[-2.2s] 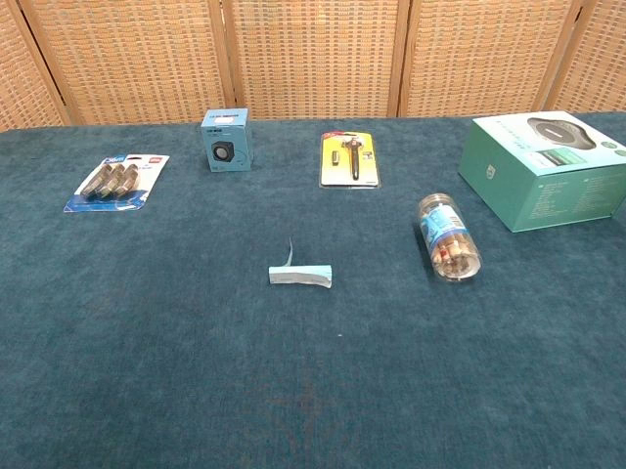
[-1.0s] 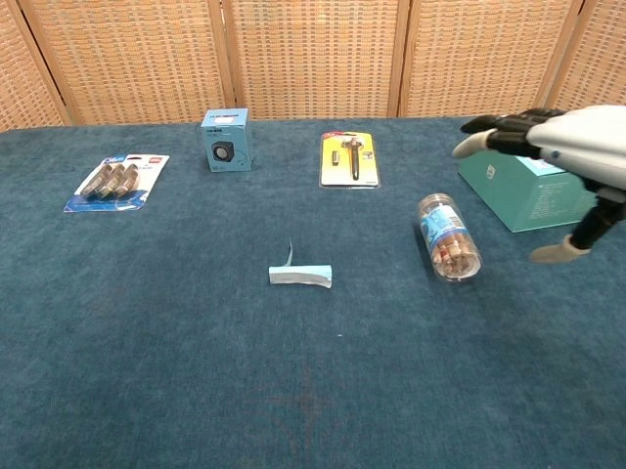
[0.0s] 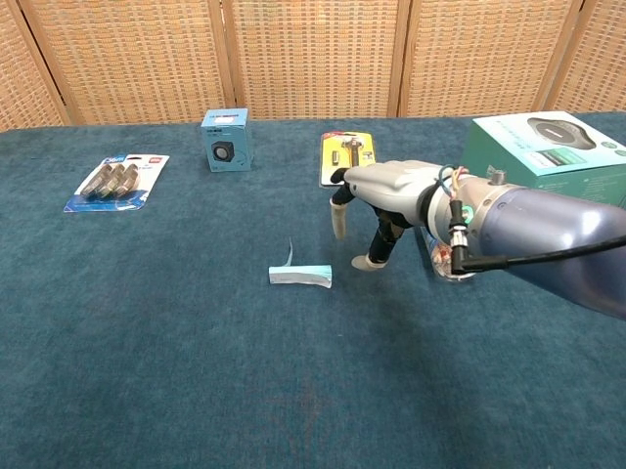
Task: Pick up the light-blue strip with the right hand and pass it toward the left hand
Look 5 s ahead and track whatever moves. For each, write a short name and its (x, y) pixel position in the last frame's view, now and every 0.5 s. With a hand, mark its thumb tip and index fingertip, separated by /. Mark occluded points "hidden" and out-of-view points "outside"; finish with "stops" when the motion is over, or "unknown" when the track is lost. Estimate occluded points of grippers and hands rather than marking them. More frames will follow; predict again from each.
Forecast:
light-blue sticky note pad: (300, 276) (300, 276) (300, 276) (300, 276) (300, 277) (295, 274) (284, 261) (268, 249) (252, 237) (229, 238) (205, 247)
curled light-blue paper slip: (290, 255) (290, 255) (290, 255) (290, 255) (289, 256) (281, 253) (264, 239) (243, 222) (224, 210) (199, 210) (176, 217)
left robot hand: outside outside outside outside outside outside outside (39, 152)/(64, 107) (120, 188)/(159, 144) (134, 195)/(171, 152) (144, 205)/(180, 162)
right robot hand: (354, 262)/(339, 237) (333, 277)/(322, 253) (321, 282)/(314, 261) (316, 284)/(313, 266) (316, 283)/(316, 269) (312, 277)/(314, 266) (303, 265)/(302, 252) (290, 252)/(289, 238) (276, 238)/(273, 224) (253, 238)/(250, 224) (231, 246)/(227, 233)

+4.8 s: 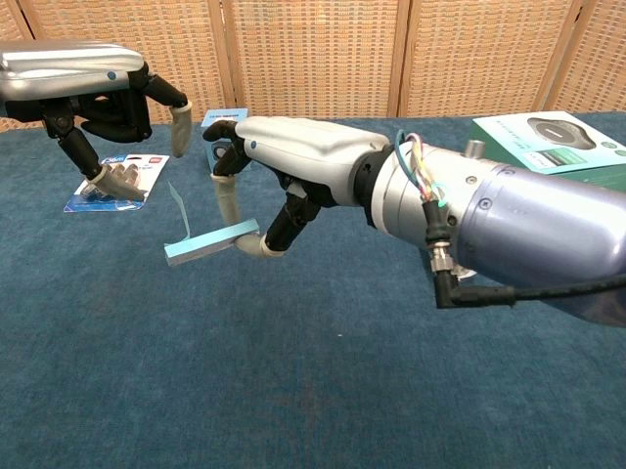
light-blue sticky note pad: (212, 242) (194, 253) (196, 251) (201, 243) (206, 237) (203, 236) (210, 235) (213, 231) (242, 221) (284, 213) (311, 244)
curled light-blue paper slip: (182, 214) (166, 223) (166, 223) (173, 214) (178, 211) (177, 208) (182, 209) (188, 206) (186, 195) (117, 180) (112, 232)
left robot hand: (142, 197)/(178, 154) (148, 216)/(183, 174) (155, 220)/(178, 182) (158, 217)/(187, 182) (155, 203)/(177, 175) (166, 206)/(180, 186) (176, 200)/(169, 189) (181, 198)/(172, 188) (161, 188)/(153, 179) (94, 172)/(85, 163) (50, 181)/(85, 120)
right robot hand: (238, 241)/(234, 228) (220, 254)/(216, 240) (221, 251)/(217, 237) (226, 244)/(223, 231) (231, 236)/(227, 224) (228, 237)/(226, 224) (234, 235)/(232, 222) (237, 232)/(235, 218) (263, 220)/(260, 207) (303, 214)/(300, 202) (332, 234)/(304, 171)

